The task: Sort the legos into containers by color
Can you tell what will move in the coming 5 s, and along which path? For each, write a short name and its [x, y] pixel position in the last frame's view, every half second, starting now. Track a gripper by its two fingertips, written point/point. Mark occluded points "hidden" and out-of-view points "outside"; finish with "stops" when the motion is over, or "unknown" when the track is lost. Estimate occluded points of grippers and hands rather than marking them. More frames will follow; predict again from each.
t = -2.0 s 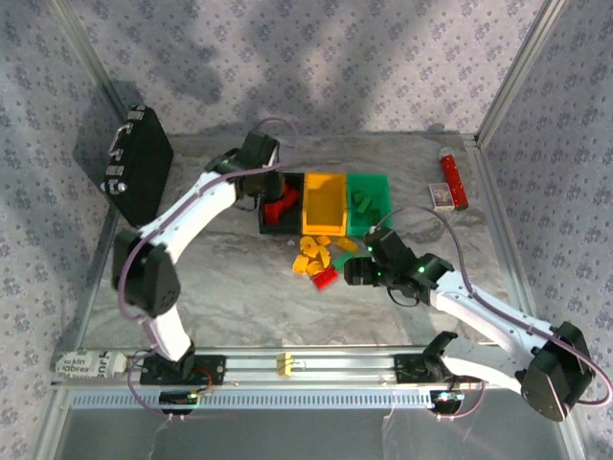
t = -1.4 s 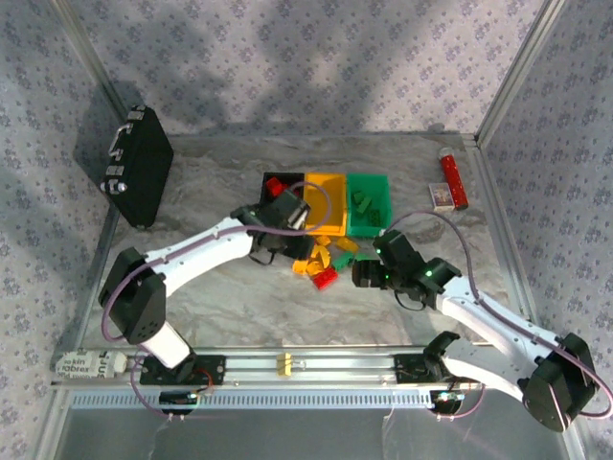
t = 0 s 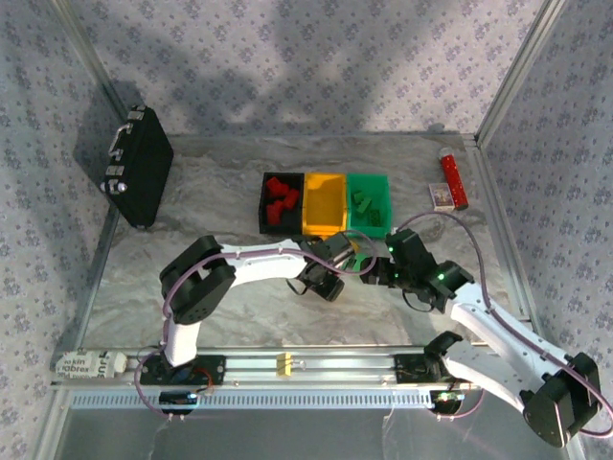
red lego brick: hidden hidden hidden [299, 218] [291, 213] [286, 211] stops
robot's left gripper: [314, 280]/[331, 292] [314, 282]/[325, 289] [311, 279]/[320, 284] [282, 220]/[292, 222] [267, 199]/[285, 202] [260, 230]/[287, 236] [252, 275]/[278, 282] [244, 287]/[269, 291] [239, 291]/[264, 294] stops
robot's right gripper: [366, 268]/[394, 270] [368, 268]/[396, 270] [370, 270]/[397, 272] [369, 271]/[396, 273] [368, 272]/[395, 274] [367, 275]/[394, 277] [357, 268]/[380, 268] [339, 258]/[357, 259] [337, 258]/[353, 261] [337, 256]/[353, 260] [338, 252]/[353, 255]

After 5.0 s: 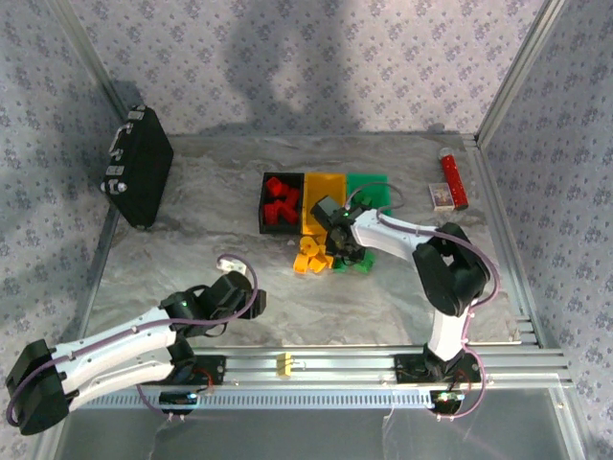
long green lego brick: [344, 261] [345, 263] [346, 265] [351, 255] [361, 220] hidden hidden hidden [368, 201] stops
robot's left gripper: [238, 293]/[261, 296] [236, 291]/[258, 293] [236, 292]/[258, 294] [236, 292]/[258, 294] [237, 291]/[260, 294] [249, 292]/[271, 297] [270, 279]/[296, 285] [284, 260]/[305, 265] [292, 261]/[304, 264] [305, 221]/[315, 224] [303, 202]/[325, 210]
robot's right gripper: [338, 252]/[352, 255] [340, 257]/[354, 260] [341, 259]/[355, 262] [345, 260]/[355, 262] [368, 203]/[379, 207] [364, 191]/[385, 196] [358, 229]/[379, 232] [370, 236]/[390, 240] [378, 240]/[397, 245] [379, 246]/[398, 251] [382, 249]/[400, 254]

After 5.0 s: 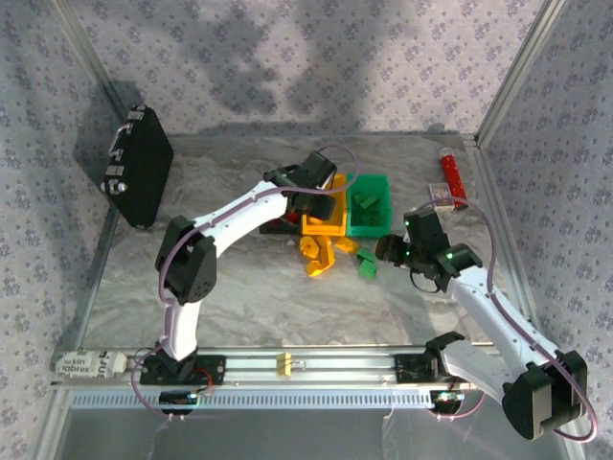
robot's left gripper: [304, 201]/[325, 209] [299, 216]/[322, 225] [296, 264]/[318, 272] [302, 264]/[321, 271] [308, 268]/[320, 273] [308, 254]/[318, 258] [317, 198]/[331, 203] [295, 228]/[318, 237] [293, 243]/[319, 252] [297, 244]/[322, 253] [300, 244]/[321, 251]
robot's right gripper: [381, 248]/[400, 254] [381, 251]/[399, 256] [377, 252]/[395, 257] [377, 255]/[396, 260] [379, 259]/[397, 264] [380, 257]/[398, 263] [381, 258]/[399, 264] [383, 261]/[401, 268] stops

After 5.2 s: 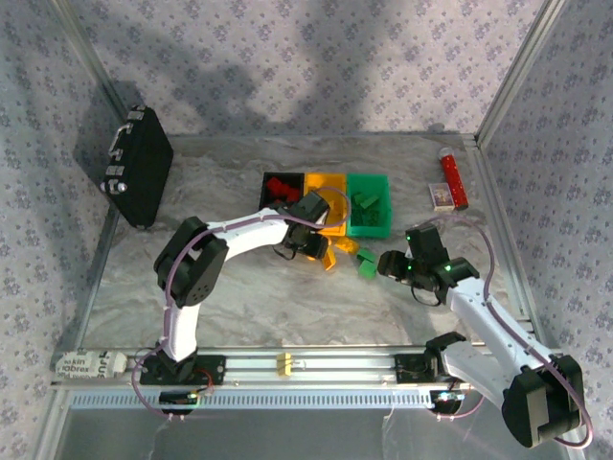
large rounded yellow lego: [310, 249] hidden hidden hidden hidden [317, 205] [317, 206] [317, 207] [317, 207] hidden hidden
long yellow lego brick: [328, 258] [328, 258] [328, 258] [328, 258] [328, 259] [328, 260] [329, 243] [330, 222] [330, 210] hidden hidden
robot's left gripper: [302, 246]/[319, 251] [300, 246]/[315, 251] [318, 201]/[334, 207] [301, 220]/[327, 230] [314, 237]/[338, 247] [317, 254]/[337, 262] [319, 261]/[330, 265] [320, 221]/[330, 225] [304, 221]/[330, 230] [307, 242]/[331, 250] [314, 237]/[337, 244]

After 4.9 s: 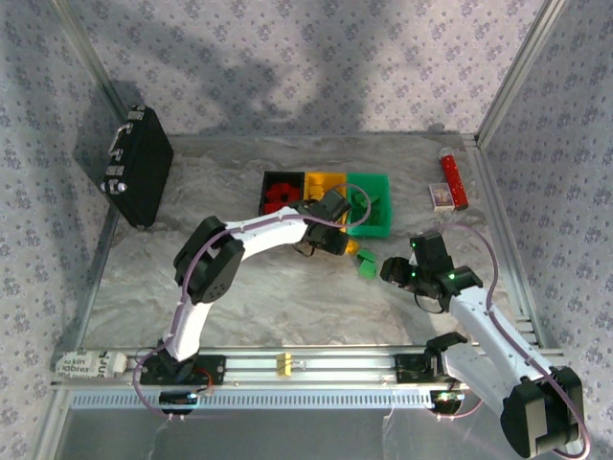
small yellow lego brick: hidden [324, 242] hidden hidden hidden hidden hidden [331, 187] stops
robot's left gripper: [315, 238]/[338, 245] [313, 231]/[334, 238] [313, 239]/[332, 246] [317, 240]/[328, 244] [325, 204]/[336, 208] [316, 196]/[342, 207] [324, 227]/[348, 238] [332, 241]/[355, 253] [334, 236]/[356, 247] [337, 236]/[359, 247] [338, 239]/[360, 249]

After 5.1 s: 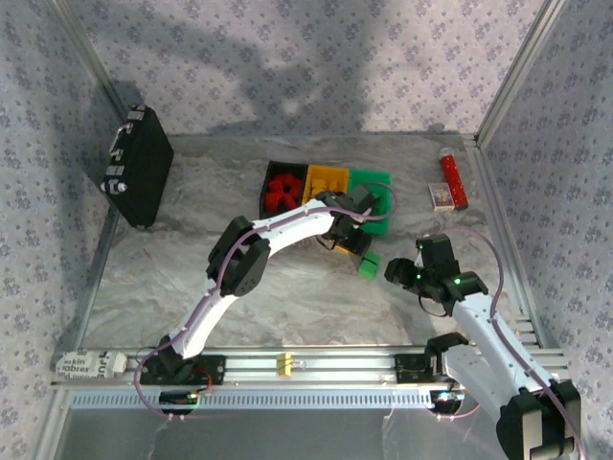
studded yellow lego brick: [346, 245] hidden hidden hidden hidden hidden hidden [326, 194] stops
robot's left gripper: [337, 240]/[359, 250] [335, 242]/[355, 251] [336, 242]/[354, 252] [330, 243]/[346, 252] [315, 215]/[332, 223] [310, 189]/[335, 198] [296, 212]/[322, 222] [275, 256]/[301, 264] [269, 265]/[296, 272] stops
robot's right gripper: [390, 271]/[407, 279] [390, 273]/[407, 280] [390, 273]/[407, 281] [390, 272]/[407, 280] [392, 273]/[409, 280] [393, 275]/[410, 283] [392, 276]/[409, 284] [379, 266]/[398, 273] [365, 266]/[386, 274] [356, 264]/[376, 271] [357, 268]/[371, 272]

